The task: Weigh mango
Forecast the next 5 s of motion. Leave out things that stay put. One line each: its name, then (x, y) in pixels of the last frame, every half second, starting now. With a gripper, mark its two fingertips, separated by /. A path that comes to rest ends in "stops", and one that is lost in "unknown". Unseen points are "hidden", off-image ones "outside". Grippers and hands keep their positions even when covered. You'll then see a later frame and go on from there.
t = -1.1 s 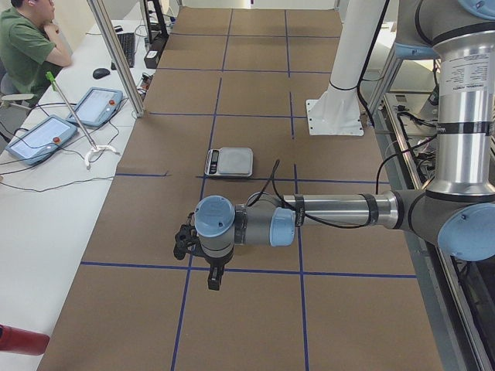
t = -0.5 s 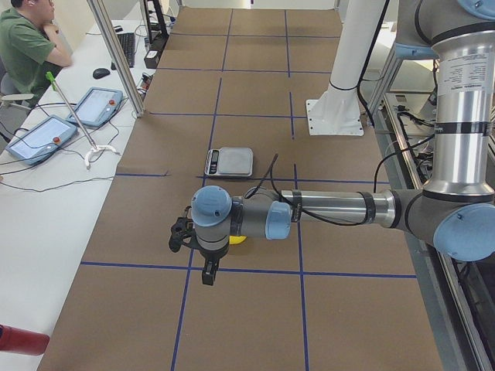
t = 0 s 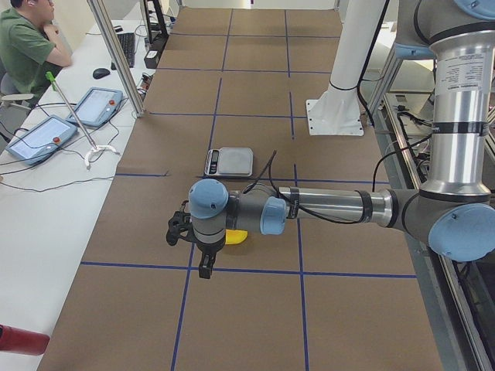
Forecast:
yellow mango: (230, 236) (230, 236) (230, 236) (231, 232) (233, 220) (230, 197) (221, 166) (222, 158) (225, 160) hidden hidden
black robot gripper: (204, 278)/(207, 267) (215, 253)/(217, 242) (222, 248)/(223, 234) (227, 243)/(228, 229) (229, 230)/(230, 216) (226, 207)/(227, 195) (218, 174)/(219, 163) (218, 165)/(219, 155) (222, 166)/(223, 156) (211, 189)/(213, 179) (198, 214)/(200, 204)

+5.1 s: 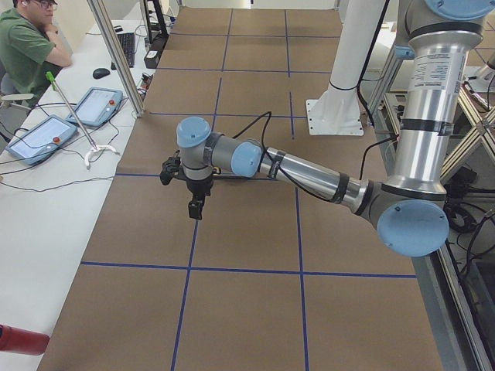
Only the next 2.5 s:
black robot gripper: (195, 219)/(198, 209) (195, 271)/(199, 260) (198, 291)/(202, 280) (198, 289)/(201, 279) (196, 286)/(200, 275) (196, 284)/(200, 273)

